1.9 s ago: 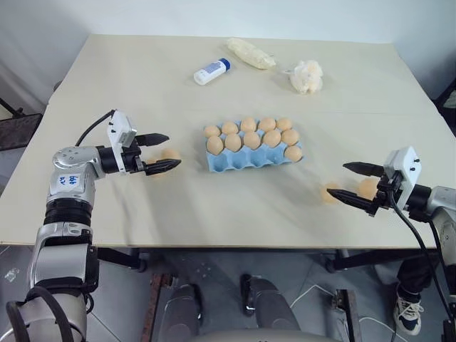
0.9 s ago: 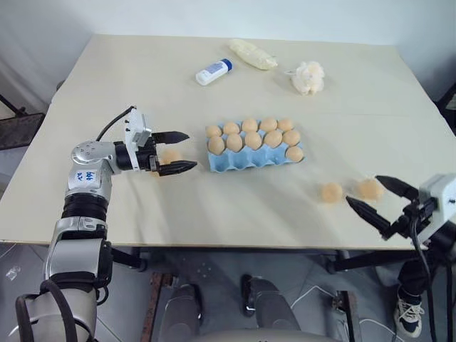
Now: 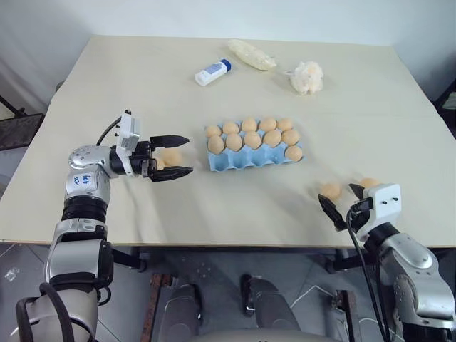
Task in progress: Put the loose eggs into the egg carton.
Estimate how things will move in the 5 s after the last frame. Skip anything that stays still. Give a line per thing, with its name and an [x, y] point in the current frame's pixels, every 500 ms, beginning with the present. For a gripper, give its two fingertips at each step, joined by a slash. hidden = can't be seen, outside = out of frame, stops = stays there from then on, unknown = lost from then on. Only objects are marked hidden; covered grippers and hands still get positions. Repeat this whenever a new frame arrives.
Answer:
brown egg: [330, 192] [330, 191] [323, 172] [281, 140] [269, 148] [272, 152] [273, 152] [273, 152] [271, 152] stops
brown egg: [368, 187] [366, 187] hidden hidden [366, 187] [366, 187] [366, 187] [366, 187] [364, 186] [360, 181] [356, 173]
left gripper: [190, 140]/[194, 170] [183, 140]/[187, 171] [177, 152]/[184, 178] [175, 152]/[183, 178] [178, 150]/[187, 176] [179, 150]/[187, 177] [178, 149]/[186, 176] [181, 142]/[188, 170] [181, 140]/[188, 169] [175, 145]/[182, 172] [173, 148]/[180, 175]
right gripper: [318, 194]/[349, 184] [318, 192]/[342, 185] [311, 173]/[333, 167] [270, 144]/[290, 136] [257, 151]/[276, 141] [261, 157]/[286, 140] [304, 172]/[334, 155] [349, 188]/[386, 179] [355, 185]/[390, 183] [348, 175]/[377, 173] [342, 165]/[363, 162]

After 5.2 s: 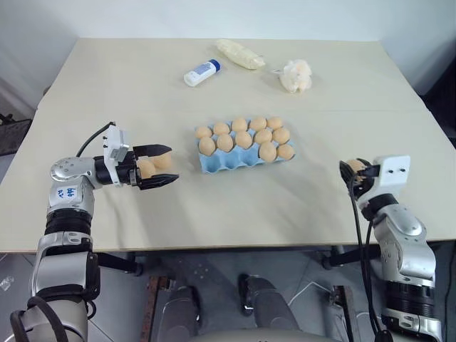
brown egg: [355, 170] [286, 148] [251, 151] [248, 155] [247, 155] [248, 155] [250, 156] [249, 156] [250, 156] [252, 156] [254, 156]
brown egg: [145, 169] [145, 169] [145, 169] [145, 169] [145, 169] [145, 169] [147, 169] [147, 169] [154, 159] [168, 141] [182, 123]
left gripper: [172, 149]/[180, 176] [170, 149]/[178, 176] [166, 150]/[175, 177] [148, 146]/[163, 170] [107, 139]/[136, 152] [82, 167]/[116, 172] [98, 169]/[131, 176] [124, 156]/[153, 165] [143, 146]/[168, 155] [161, 130]/[181, 139] [180, 113]/[195, 123]
right gripper: [340, 161]/[357, 158] [271, 145]/[286, 138] [235, 149]/[252, 136] [238, 161]/[256, 139] [269, 185]/[277, 157] [290, 192]/[290, 161] [291, 187]/[292, 155] [288, 188]/[290, 156] [289, 188]/[293, 155] [293, 185]/[297, 152] [296, 182]/[301, 149]

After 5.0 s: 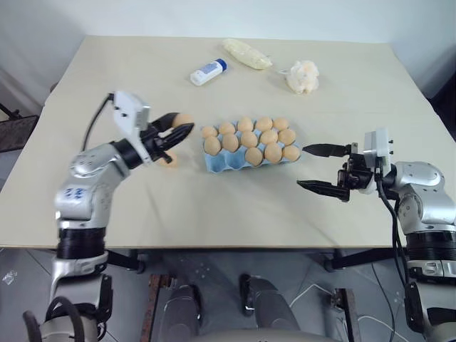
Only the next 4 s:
brown egg: [182, 123] [208, 136] [221, 148] [233, 157] stops
brown egg: [167, 158] [168, 158] [167, 158] [166, 158] [167, 158] [166, 158] [172, 150] [201, 135] [216, 161]
left gripper: [180, 113]/[195, 123] [195, 115]/[209, 129] [195, 113]/[211, 133] [182, 122]/[200, 145] [134, 162]/[157, 177] [156, 142]/[178, 153] [180, 139]/[194, 147] [213, 120]/[225, 134] [222, 130]/[237, 152]
right gripper: [296, 182]/[301, 149] [300, 181]/[307, 149] [302, 180]/[311, 149] [304, 178]/[314, 148] [303, 176]/[311, 146] [302, 179]/[311, 150] [304, 186]/[314, 157] [306, 182]/[317, 154] [306, 185]/[319, 156]

